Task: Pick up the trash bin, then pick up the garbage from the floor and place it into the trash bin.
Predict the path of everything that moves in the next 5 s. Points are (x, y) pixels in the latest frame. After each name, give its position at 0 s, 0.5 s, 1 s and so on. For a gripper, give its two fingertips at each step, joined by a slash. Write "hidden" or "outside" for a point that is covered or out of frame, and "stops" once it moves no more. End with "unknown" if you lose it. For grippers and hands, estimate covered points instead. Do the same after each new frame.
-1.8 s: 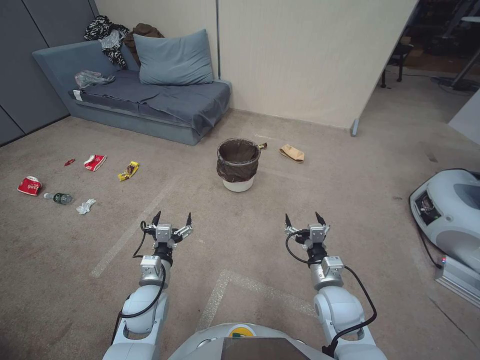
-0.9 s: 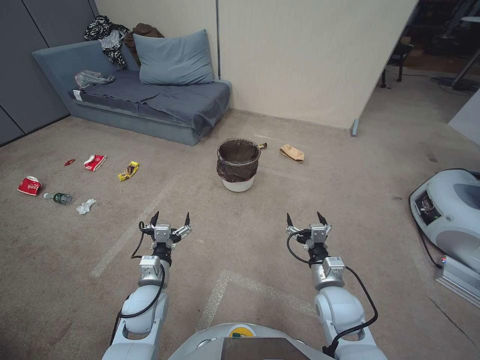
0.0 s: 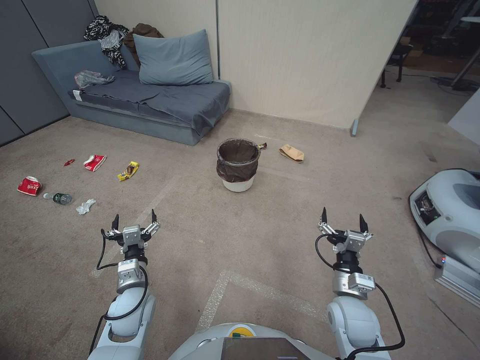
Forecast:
trash bin with dark liner: (239, 165) (239, 165) (237, 169) (237, 184) (238, 201) (238, 224) (239, 228) stops
brown paper bag: (293, 153) (293, 153) (293, 156) (295, 167) (301, 179) (306, 196) (307, 198) stops
robot's left gripper: (118, 214)/(153, 208) (119, 214)/(153, 209) (120, 214)/(154, 209) (120, 213)/(155, 208) (120, 214)/(155, 208) (119, 214)/(154, 208) (117, 213)/(152, 207) (128, 198)/(162, 196) (155, 181)/(184, 184) (170, 181)/(196, 187) (187, 183)/(211, 190)
robot's right gripper: (359, 215)/(325, 208) (357, 214)/(323, 208) (357, 213)/(322, 207) (356, 213)/(322, 206) (356, 213)/(322, 206) (357, 212)/(322, 206) (359, 213)/(324, 206) (358, 214)/(324, 207) (357, 215)/(323, 208) (346, 215)/(314, 209) (346, 217)/(314, 210)

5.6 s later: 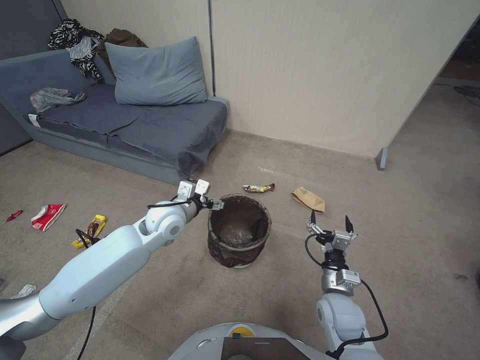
trash bin with dark liner: (239, 230) (239, 230) (239, 230) (239, 230) (239, 230) (239, 230) (239, 229) (240, 225) (240, 215) (238, 220) (236, 224)
robot's left gripper: (204, 189)/(226, 197) (208, 197)/(230, 202) (206, 201)/(227, 205) (205, 205)/(227, 209) (213, 208)/(226, 210) (219, 212)/(222, 212) (218, 212)/(219, 213) (218, 211)/(218, 211) (218, 196)/(218, 196) (209, 192)/(209, 192) (210, 205)/(210, 205)
robot's right gripper: (345, 216)/(313, 209) (346, 215)/(314, 208) (343, 215)/(312, 208) (342, 215)/(311, 208) (342, 214)/(311, 207) (342, 213)/(311, 206) (342, 213)/(311, 206) (343, 212)/(312, 205) (346, 210)/(315, 203) (357, 211)/(324, 202) (365, 212)/(331, 202)

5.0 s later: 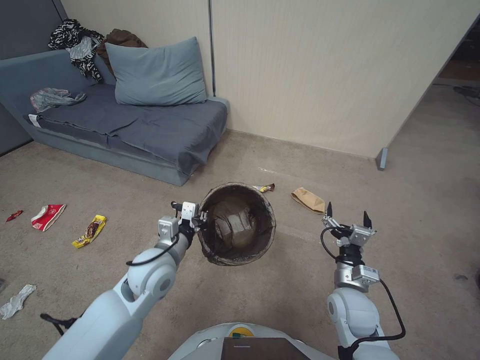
trash bin with dark liner: (236, 224) (237, 239) (238, 248) (240, 250) (241, 249) (242, 248) stops
brown paper bag: (308, 200) (308, 200) (308, 200) (310, 203) (312, 209) (315, 217) (322, 235) (329, 252) (333, 263) stops
robot's left gripper: (210, 205)/(210, 205) (211, 220)/(211, 220) (211, 229)/(211, 229) (213, 229)/(213, 229) (214, 229)/(214, 229) (214, 227)/(214, 227) stops
robot's right gripper: (365, 212)/(331, 202) (366, 210)/(333, 201) (370, 211)/(335, 201) (372, 211)/(337, 201) (371, 211)/(336, 202) (370, 210)/(335, 200) (370, 210)/(335, 200) (369, 209)/(335, 199) (369, 209)/(335, 199) (374, 208)/(339, 200) (371, 200)/(339, 201)

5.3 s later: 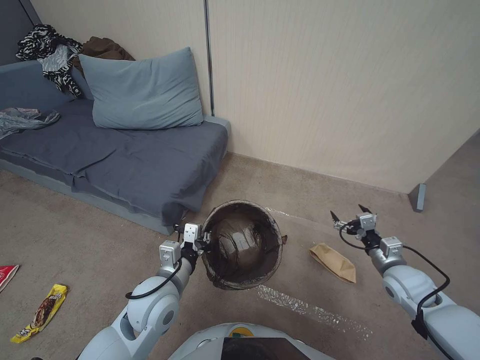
brown paper bag: (333, 263) (333, 263) (333, 263) (333, 263) (333, 263) (333, 262) (334, 261) (335, 258) (334, 256) (331, 255) (335, 241)
robot's right gripper: (362, 205)/(333, 210) (340, 221)/(317, 228) (335, 236)/(313, 245) (332, 242)/(311, 251) (333, 250)/(312, 259) (334, 252)/(314, 262) (336, 254)/(316, 263) (337, 255)/(316, 265) (335, 255)/(318, 262) (329, 256)/(324, 258) (327, 256)/(327, 256)

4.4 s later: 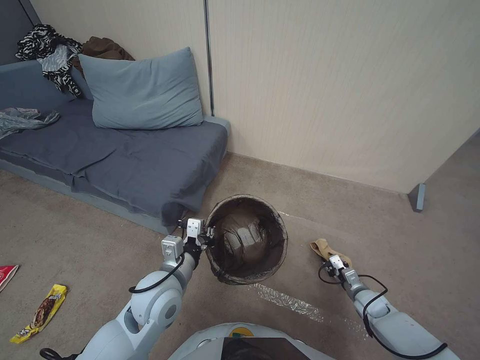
brown paper bag: (331, 255) (334, 244) (339, 218) (334, 162) (308, 148) (281, 174) (255, 200) (239, 217) (240, 220) (240, 230) (242, 243)
robot's right gripper: (330, 256)/(324, 259) (327, 256)/(327, 256) (340, 220)/(340, 220) (340, 154)/(340, 154) (303, 145)/(302, 145) (262, 172)/(262, 172) (239, 205)/(239, 205) (235, 223)/(235, 223) (237, 225)/(237, 225) (244, 219)/(232, 232) (257, 199)/(234, 222)

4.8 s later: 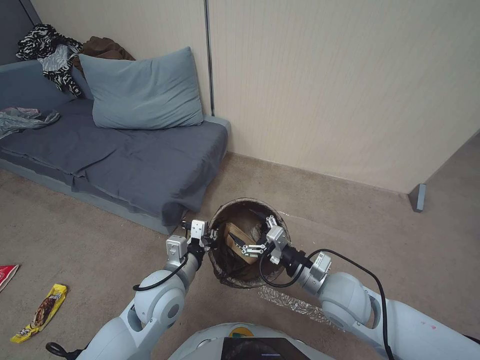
trash bin with dark liner: (249, 243) (247, 244) (244, 241) (241, 240) stops
brown paper bag: (241, 243) (242, 243) (239, 241) (235, 240) stops
robot's left gripper: (220, 222)/(221, 222) (220, 222)/(220, 222) (216, 221)/(216, 221) (213, 219)/(213, 219) stops
robot's right gripper: (249, 213)/(231, 234) (282, 169)/(253, 184) (325, 169)/(293, 173) (337, 199)/(304, 199) (335, 207)/(302, 208) (335, 208)/(302, 208) (334, 206)/(301, 206) (334, 206)/(301, 205) (334, 205)/(301, 204) (334, 206)/(301, 204) (334, 193)/(303, 198)

